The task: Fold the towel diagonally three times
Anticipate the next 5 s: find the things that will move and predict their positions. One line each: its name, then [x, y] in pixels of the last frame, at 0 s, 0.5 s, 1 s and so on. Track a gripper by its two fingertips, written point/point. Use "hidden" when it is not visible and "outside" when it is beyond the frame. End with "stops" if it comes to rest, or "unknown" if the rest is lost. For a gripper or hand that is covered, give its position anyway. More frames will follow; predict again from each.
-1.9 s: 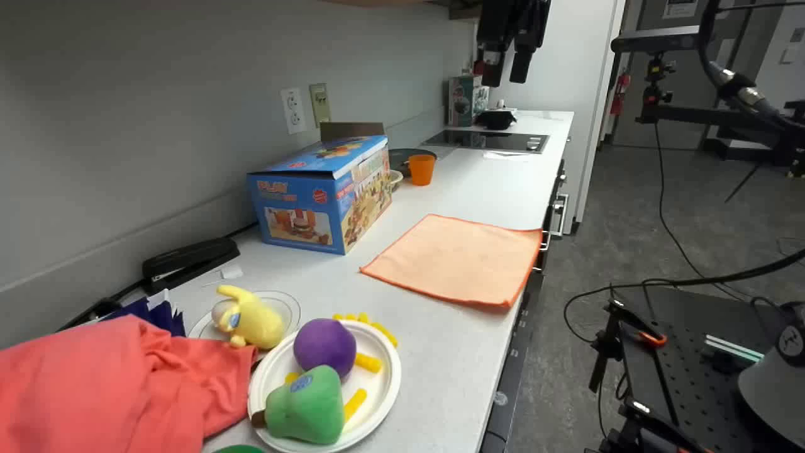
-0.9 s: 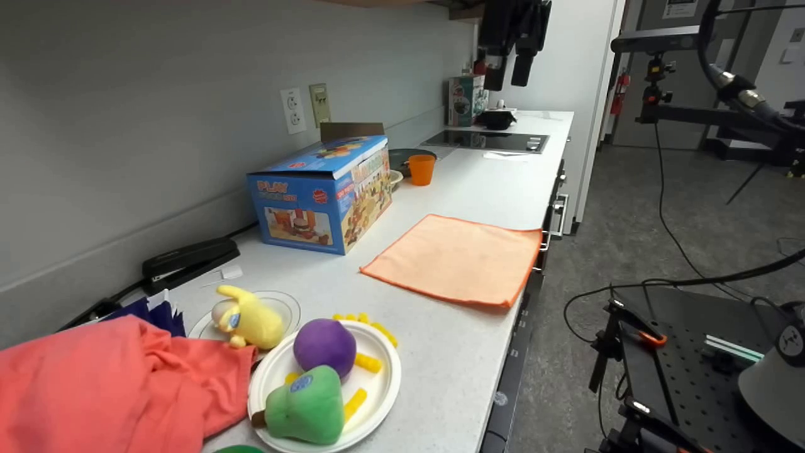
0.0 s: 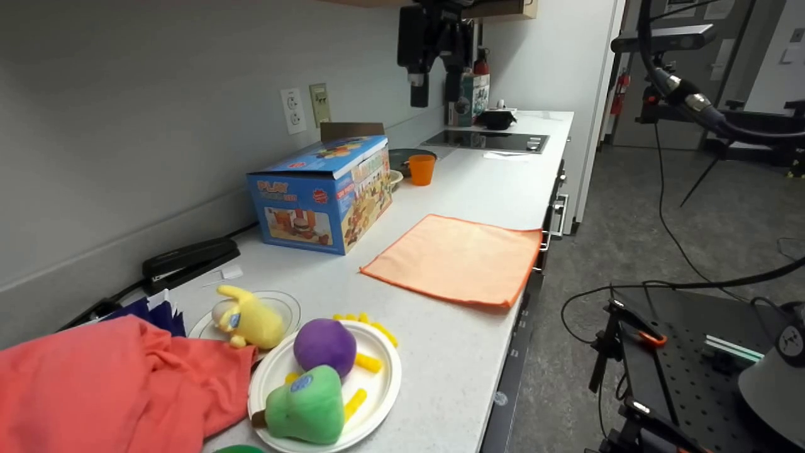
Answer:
gripper: [452, 101]/[422, 106] [473, 133]/[447, 144] [505, 183]/[486, 199] [508, 190]/[489, 207] [514, 213]/[500, 234] [526, 234]/[529, 259] [513, 261]/[524, 292] [493, 272]/[501, 306] [492, 288]/[496, 312] [493, 295]/[494, 298] [524, 294]/[524, 295]

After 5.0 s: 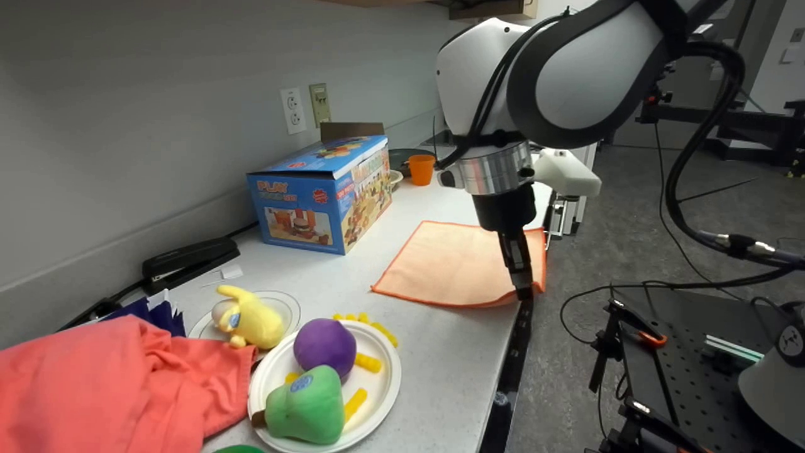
orange towel: [462, 264] [455, 262] [448, 259] [446, 255] stops
gripper: [524, 294]/[524, 295] [492, 250]/[492, 251] [452, 229]/[452, 229] [429, 215]/[429, 216] [432, 212]/[432, 213] [430, 206]/[430, 207] [436, 193]/[418, 206] [444, 190]/[412, 214] [445, 194]/[413, 219] [443, 192]/[412, 216] [436, 169]/[406, 192]

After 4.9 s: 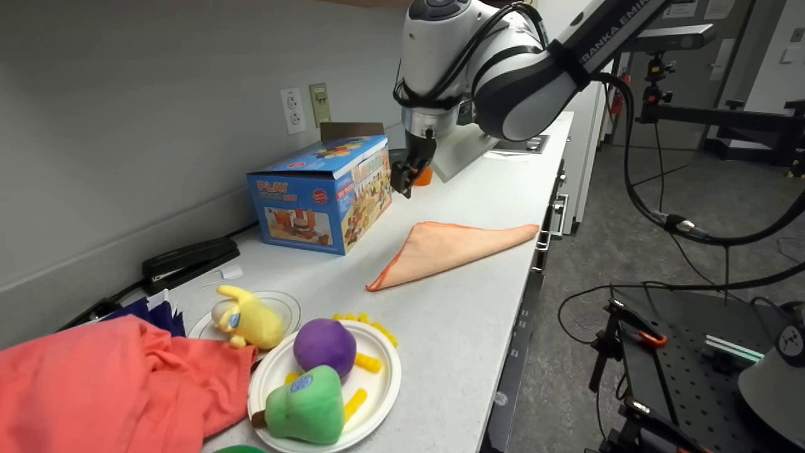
gripper: [436, 171]/[405, 194] [454, 163]/[430, 186] [486, 160]/[466, 185] [489, 161]/[470, 187] [500, 178]/[483, 202] [516, 189]/[504, 212] [518, 208]/[510, 229] [518, 217]/[512, 238] [527, 218]/[525, 237] [537, 229]/[537, 239] [534, 226]/[534, 226]

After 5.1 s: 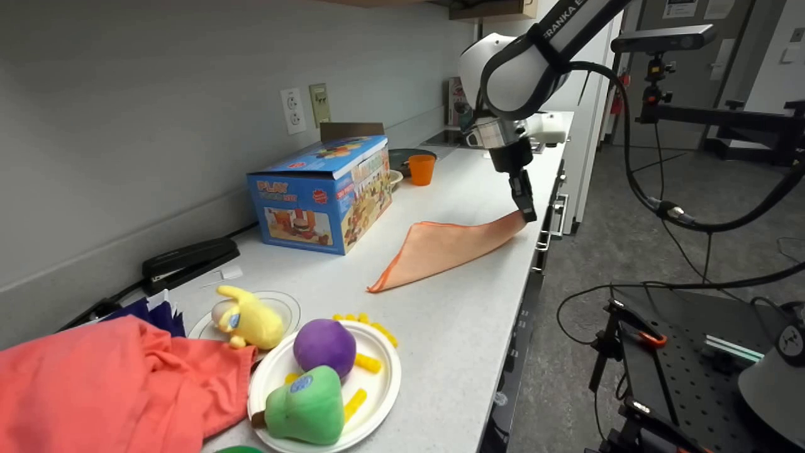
orange towel: [443, 249] [439, 243] [430, 247] [421, 255] [419, 257] [413, 261] stops
gripper: [531, 219]/[531, 219] [504, 189]/[504, 189] [458, 195]/[458, 196] [442, 225]/[442, 226] [437, 234]/[438, 235] [415, 251]/[415, 252] [392, 241]/[390, 260] [394, 215]/[388, 250] [396, 214]/[389, 250] [399, 213]/[391, 247] [417, 204]/[406, 233]

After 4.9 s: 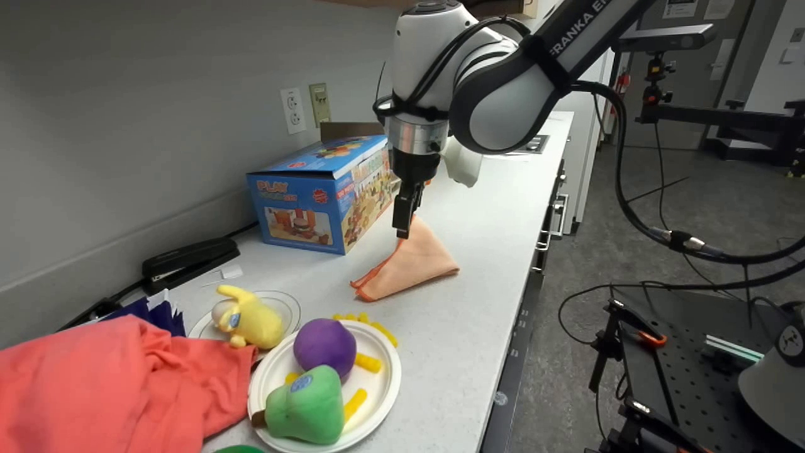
orange towel: [409, 263] [409, 263] [409, 263] [409, 263] [409, 262] [409, 261] [409, 260] [410, 258] [412, 255] [413, 250] [414, 236]
gripper: [413, 205]/[402, 235] [426, 204]/[408, 229] [427, 207]/[402, 229] [427, 209]/[402, 231] [433, 219]/[409, 240] [432, 215]/[410, 232] [433, 212]/[409, 231] [438, 209]/[415, 227] [430, 219]/[421, 227] [426, 219]/[425, 220] [418, 187]/[417, 187]

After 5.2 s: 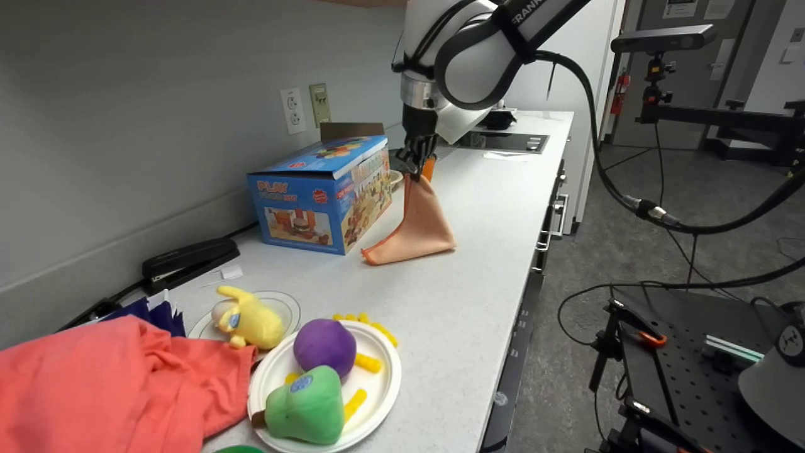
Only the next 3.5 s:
orange towel: [414, 229] [412, 232] [411, 239] [410, 247] stops
gripper: [415, 178]/[414, 178] [404, 182]/[403, 183] [389, 200]/[389, 201] [393, 230]/[391, 234] [392, 226]/[384, 245] [391, 193]/[377, 220] [417, 175]/[403, 199] [445, 176]/[433, 200]

